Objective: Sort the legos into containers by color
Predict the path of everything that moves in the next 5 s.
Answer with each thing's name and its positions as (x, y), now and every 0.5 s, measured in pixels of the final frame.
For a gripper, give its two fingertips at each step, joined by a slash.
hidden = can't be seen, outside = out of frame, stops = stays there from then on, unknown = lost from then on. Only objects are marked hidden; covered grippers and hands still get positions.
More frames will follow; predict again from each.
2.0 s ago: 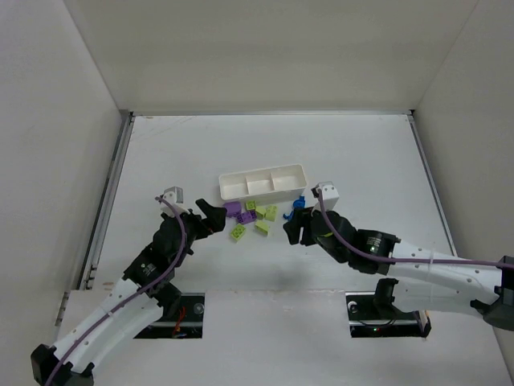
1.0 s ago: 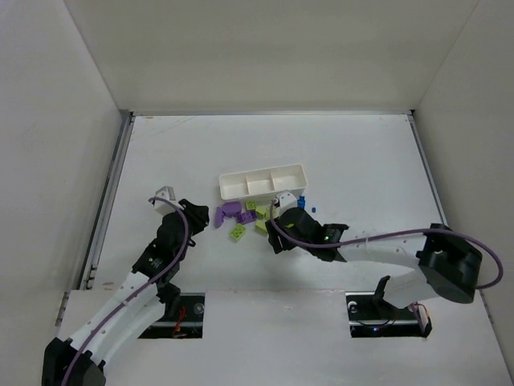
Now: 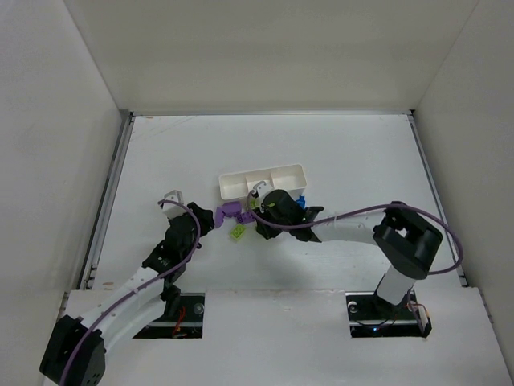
lime green sloped brick: (260, 227) (231, 179) hidden (232, 188) (232, 188) (232, 188) (232, 188) hidden hidden hidden (232, 188)
robot's left gripper: (200, 214)/(210, 210) (200, 213)/(210, 209) (206, 214)/(215, 211) (211, 221)/(221, 219) (212, 219)/(222, 218) (214, 216)/(220, 215) (251, 191)/(257, 191) (290, 176)/(296, 176) (279, 177)/(292, 177) (236, 212)/(254, 214) (231, 231)/(250, 235)
robot's right gripper: (258, 230)/(262, 227) (231, 187)/(236, 184) (231, 182)/(235, 180) (233, 182)/(245, 176) (258, 198)/(270, 193) (269, 196)/(281, 192) (304, 179)/(316, 180) (312, 179)/(324, 182) (314, 178)/(325, 181) (299, 185)/(311, 185) (273, 197)/(288, 193)

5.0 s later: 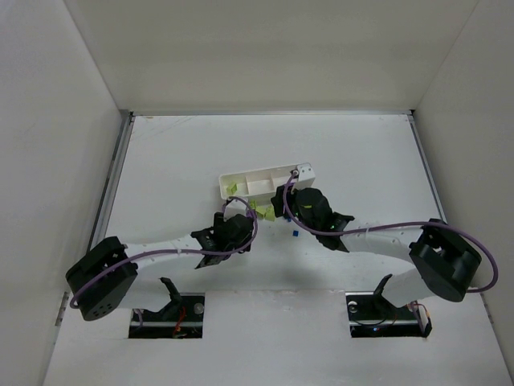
lime green studded brick: hidden hidden hidden hidden (222, 200) (228, 187) (234, 176) hidden (238, 189) (238, 189) hidden
lime green wedge brick: (261, 211) (261, 211) (261, 211) (261, 209) hidden hidden hidden hidden (263, 203) (237, 186) (228, 181)
robot's left gripper: (228, 233)/(246, 237) (227, 230)/(245, 233) (230, 229)/(248, 232) (236, 228)/(245, 230) (221, 213)/(231, 212) (223, 199)/(232, 197) (230, 183)/(239, 180) (230, 183)/(239, 180) (225, 181)/(239, 177) (218, 181)/(230, 177) (205, 208)/(217, 203)
robot's right gripper: (272, 198)/(287, 194) (272, 199)/(287, 195) (267, 204)/(280, 199) (262, 214)/(273, 209) (257, 214)/(268, 208) (254, 213)/(265, 208) (259, 214)/(270, 209) (261, 211)/(272, 206) (264, 211)/(270, 208) (261, 202)/(267, 199) (234, 184)/(240, 181)

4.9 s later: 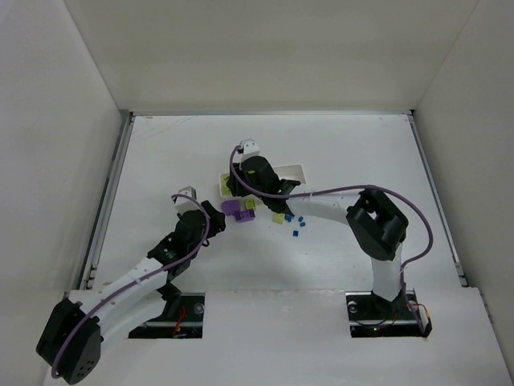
robot's left gripper: (209, 218)/(223, 214) (223, 228)/(240, 226) (236, 223)/(255, 221) (236, 219)/(256, 217) (236, 218)/(253, 216) (238, 209)/(256, 206) (281, 180)/(298, 179) (287, 179)/(304, 178) (276, 177)/(294, 175) (277, 175)/(294, 173) (272, 179)/(295, 176)
robot's right gripper: (228, 183)/(236, 181) (234, 184)/(246, 180) (259, 195)/(277, 190) (267, 201)/(287, 196) (273, 207)/(287, 206) (279, 213)/(294, 213) (300, 220)/(309, 221) (301, 224)/(314, 225) (285, 226)/(300, 226) (276, 224)/(292, 224) (279, 226)/(295, 227)

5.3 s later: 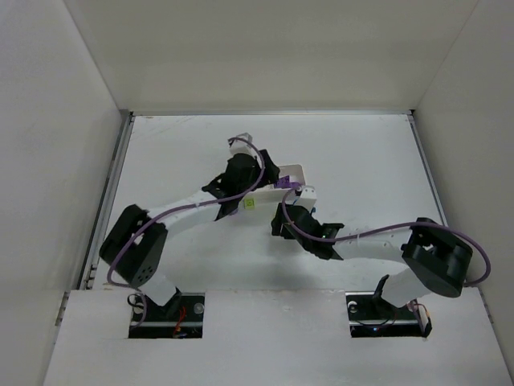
pale lime rectangular brick: hidden hidden (263, 208) (258, 205) (251, 203) (242, 203) hidden hidden hidden (236, 187) (236, 187)
robot's left gripper: (258, 173)/(278, 169) (216, 198)/(233, 193) (207, 207)/(224, 202) (209, 208)/(225, 202) (209, 208)/(226, 203) (204, 207)/(218, 201) (204, 210)/(218, 203) (208, 213)/(225, 207) (215, 215)/(236, 211) (215, 210)/(238, 208) (219, 207)/(238, 206)
robot's right gripper: (273, 222)/(289, 223) (272, 217)/(285, 220) (274, 218)/(280, 219) (272, 210)/(284, 214) (273, 206)/(281, 209) (255, 214)/(265, 215) (232, 179)/(241, 180) (229, 180)/(244, 181) (270, 181)/(285, 182) (275, 188)/(297, 189) (275, 198)/(296, 197)

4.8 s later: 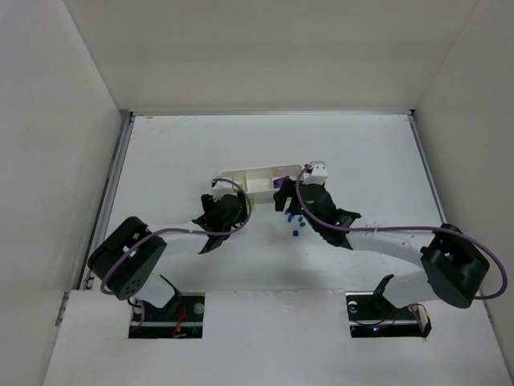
robot's left gripper: (218, 208)/(241, 207) (219, 207)/(237, 205) (238, 186)/(257, 185) (284, 175)/(302, 177) (286, 173)/(308, 176) (249, 204)/(266, 205) (242, 215)/(260, 216) (244, 207)/(259, 206) (250, 210)/(259, 210) (227, 183)/(236, 181) (229, 178)/(238, 176)
robot's right gripper: (275, 194)/(296, 194) (275, 197)/(296, 197) (308, 186)/(321, 189) (322, 183)/(334, 188) (322, 183)/(334, 188) (323, 183)/(333, 187) (315, 190)/(328, 194) (312, 190)/(325, 194) (311, 191)/(324, 195) (310, 192)/(324, 196) (306, 193)/(320, 196)

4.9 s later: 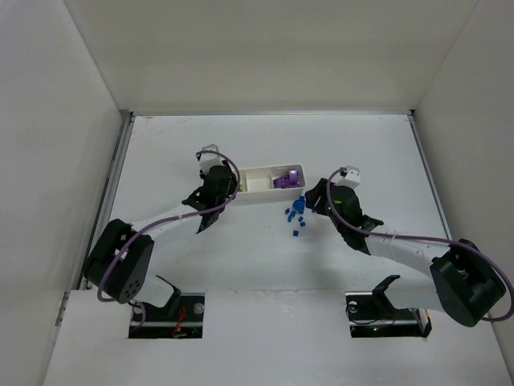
blue arch piece: (299, 204) (299, 204) (299, 204) (299, 204) (297, 202) (296, 201) hidden hidden (302, 199) (294, 193) (270, 182)
robot's left gripper: (225, 178)/(234, 175) (226, 181)/(241, 177) (233, 184)/(245, 182) (255, 207)/(267, 208) (258, 212)/(270, 213) (257, 211)/(269, 212) (248, 207)/(260, 207) (250, 210)/(262, 210) (251, 211)/(263, 211) (252, 212)/(264, 212) (245, 207)/(258, 207)
robot's right gripper: (307, 193)/(320, 196) (304, 193)/(318, 196) (304, 193)/(308, 194) (295, 207)/(308, 207) (298, 206)/(305, 206) (298, 202)/(300, 203) (296, 199)/(310, 201) (299, 200)/(308, 202) (302, 201)/(309, 202) (297, 193)/(304, 195) (263, 175)/(270, 176)

